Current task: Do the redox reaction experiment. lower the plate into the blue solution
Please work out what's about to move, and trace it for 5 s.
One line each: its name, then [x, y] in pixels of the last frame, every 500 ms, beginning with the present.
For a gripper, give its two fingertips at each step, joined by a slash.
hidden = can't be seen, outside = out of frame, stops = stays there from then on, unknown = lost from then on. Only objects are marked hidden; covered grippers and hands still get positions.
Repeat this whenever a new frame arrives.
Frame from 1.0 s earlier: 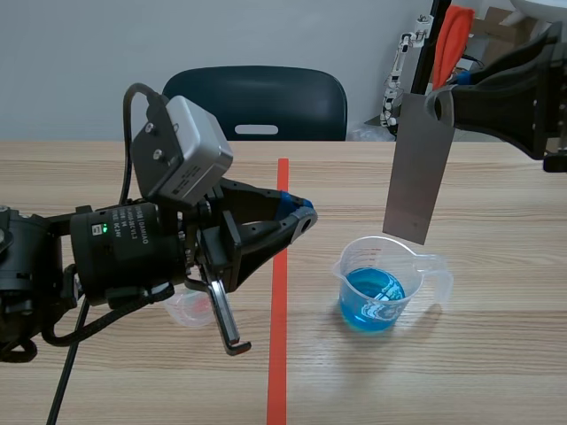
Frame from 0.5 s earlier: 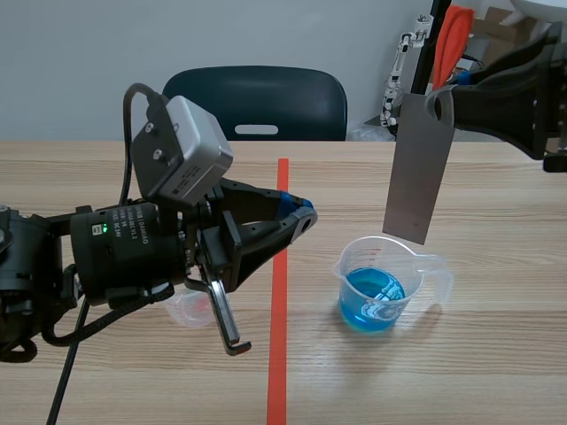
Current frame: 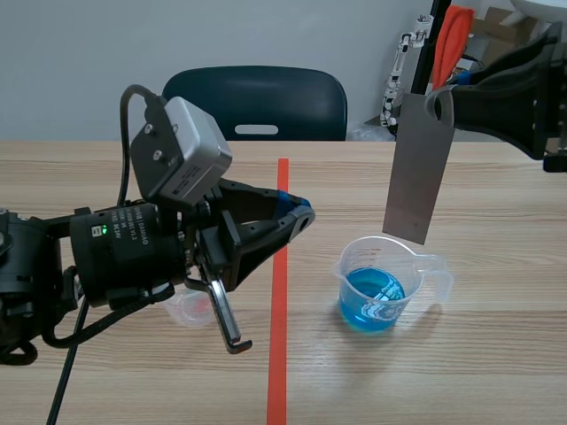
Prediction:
metal plate with red tab: [419, 161] [419, 161] [419, 161] [417, 162] [408, 179] [400, 197] [392, 215] [385, 238] [388, 257] [384, 261] [381, 259]
robot's left gripper: [304, 206]/[304, 206] [241, 172]/[241, 172] [156, 235]/[177, 256] [53, 261]/[152, 314] outside/[87, 385] outside outside outside outside stops
robot's right gripper: [440, 99]/[440, 98] [439, 99]/[440, 98] [439, 99]/[440, 98] [439, 94]/[440, 93] [433, 109]/[433, 108] [411, 142]/[412, 141] [402, 167]/[403, 165] [393, 196]/[394, 195] [399, 219]/[399, 218] [395, 224]/[396, 223] [393, 217]/[394, 216]

